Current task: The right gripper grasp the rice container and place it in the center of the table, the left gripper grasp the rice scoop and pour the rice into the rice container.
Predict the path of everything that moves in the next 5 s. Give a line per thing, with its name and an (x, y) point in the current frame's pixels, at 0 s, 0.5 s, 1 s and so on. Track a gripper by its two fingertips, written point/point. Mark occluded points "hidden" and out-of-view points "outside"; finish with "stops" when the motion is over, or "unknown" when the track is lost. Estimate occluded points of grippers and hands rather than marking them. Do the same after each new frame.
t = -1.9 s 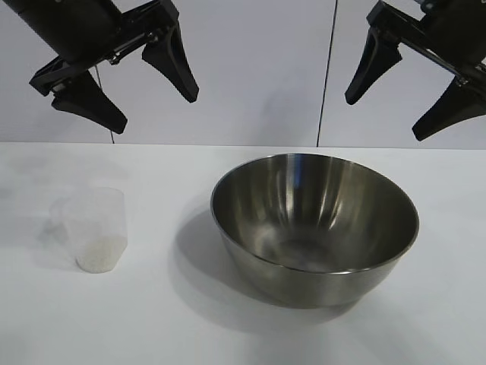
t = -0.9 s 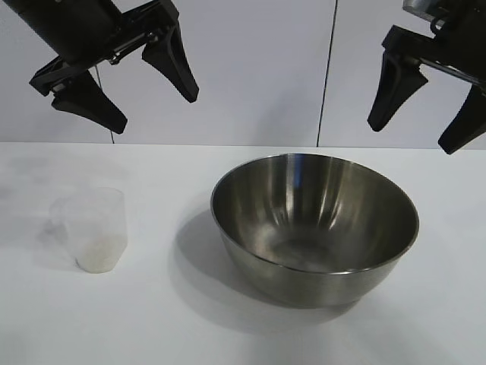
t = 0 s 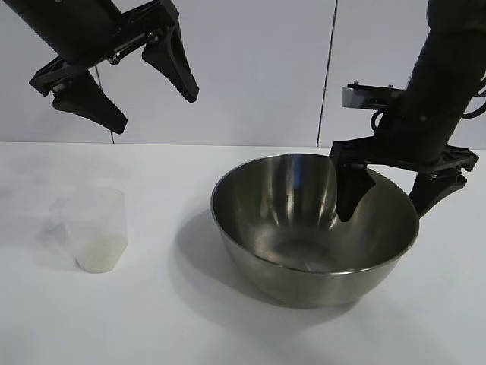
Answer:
stainless steel bowl: (314, 230) (314, 230) (309, 230) (297, 230) (301, 224) (295, 205) (261, 208) (251, 226) (248, 230) (245, 235) (245, 235)
robot's right gripper: (358, 219)/(400, 218) (359, 223)/(392, 223) (372, 225)/(384, 224) (372, 227)/(373, 227) (372, 221)/(373, 221) (370, 203)/(371, 204) (331, 205)/(332, 205) (327, 224)/(327, 224) (308, 222)/(340, 229) (303, 142)/(346, 158) (352, 96)/(394, 118)

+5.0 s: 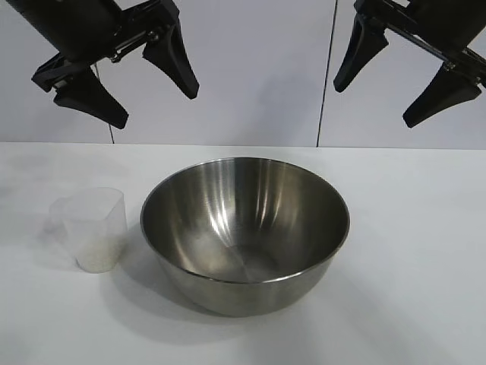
clear plastic measuring scoop: (93, 228) (93, 228) (93, 228) (93, 228) (93, 228) (93, 228) (93, 228) (93, 228) (97, 226) (104, 224) (112, 223)
robot's left gripper: (142, 120)/(186, 99) (110, 39)/(154, 25) (10, 21)/(58, 14) outside outside outside/(15, 248) outside/(38, 256) (9, 251)/(48, 270) (18, 231)/(58, 247) (38, 231)/(72, 245) (53, 228)/(86, 241)

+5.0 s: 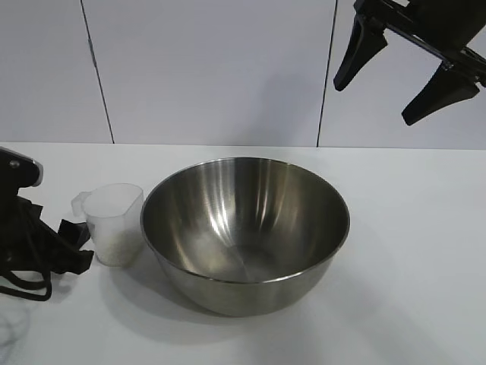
clear plastic measuring scoop: (112, 223) (122, 220) (124, 217) (121, 215) (119, 209) (122, 156) (134, 127) (180, 127) (219, 128) (222, 134) (220, 140)
robot's left gripper: (53, 228)/(86, 241) (65, 211)/(97, 221) (82, 203)/(105, 210) (94, 206)/(101, 208) (98, 198)/(99, 198) (96, 136)/(97, 136) (112, 101)/(113, 101) (178, 84)/(178, 84) (222, 91)/(222, 92) (232, 94)/(232, 94) (242, 96)/(242, 97)
robot's right gripper: (352, 94)/(394, 114) (352, 93)/(394, 114) (351, 91)/(393, 112) (351, 91)/(393, 112) (349, 104)/(391, 125) stops

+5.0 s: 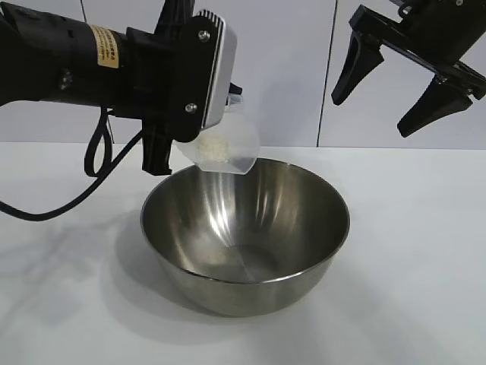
clear plastic measuring scoop: (219, 139) (220, 153) (215, 154) (229, 167) (232, 167) (232, 167) (230, 167) (230, 167) (250, 154) (239, 86) (174, 35)
robot's left gripper: (241, 96)/(241, 97) (251, 113)/(251, 113) (253, 116)/(253, 116) (276, 139)/(275, 140) (280, 138)/(280, 139) (283, 141)/(282, 142) (282, 142)/(281, 143) (282, 142)/(281, 143) (289, 120)/(288, 120) (256, 38)/(256, 39) outside

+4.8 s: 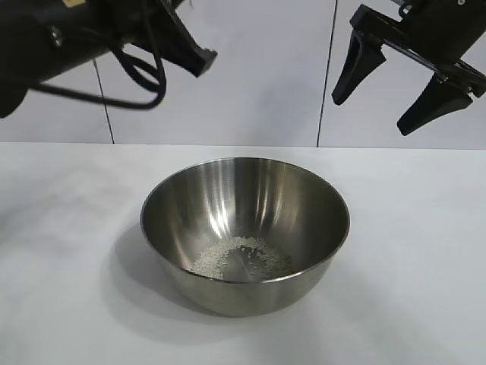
clear plastic measuring scoop: (196, 23) (142, 54) (87, 85) (64, 136) (75, 190) (79, 216) (80, 229) (85, 233) (91, 235) (96, 236) (96, 236)
robot's left gripper: outside outside (56, 60)/(56, 60) (21, 125)/(21, 125) (46, 188)/(46, 188) (50, 200)/(50, 200) (51, 219)/(51, 219) (58, 229)/(59, 229) (54, 227)/(65, 230) (41, 237)/(64, 243) (18, 256)/(43, 264)

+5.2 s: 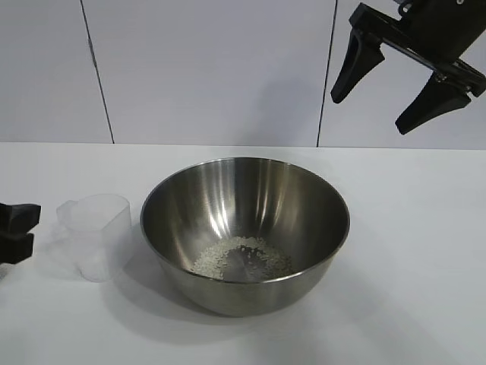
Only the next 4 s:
robot's left gripper: outside/(31, 228) outside (1, 142)/(50, 135) (32, 69)/(82, 58) (103, 89)/(151, 69) (118, 109)/(166, 88) (122, 125)/(171, 104) (114, 133)/(165, 111) (116, 128)/(167, 106)
robot's right gripper: (349, 106)/(388, 125) (349, 106)/(388, 125) (349, 106)/(388, 124) (348, 106)/(388, 125) (340, 102)/(379, 124) stops

